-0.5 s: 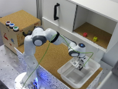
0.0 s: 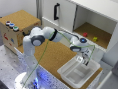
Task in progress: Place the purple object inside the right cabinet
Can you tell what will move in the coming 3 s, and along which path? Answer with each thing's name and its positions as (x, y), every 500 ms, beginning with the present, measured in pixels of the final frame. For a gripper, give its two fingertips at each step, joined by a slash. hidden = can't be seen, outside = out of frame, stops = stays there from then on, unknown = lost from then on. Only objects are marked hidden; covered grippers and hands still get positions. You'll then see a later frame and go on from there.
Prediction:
gripper: (85, 58)/(83, 57) (88, 43)/(86, 42) (89, 36)/(87, 35) (92, 36)/(89, 35) (93, 36)/(90, 35) (93, 34)/(86, 32) (89, 34)/(82, 31)

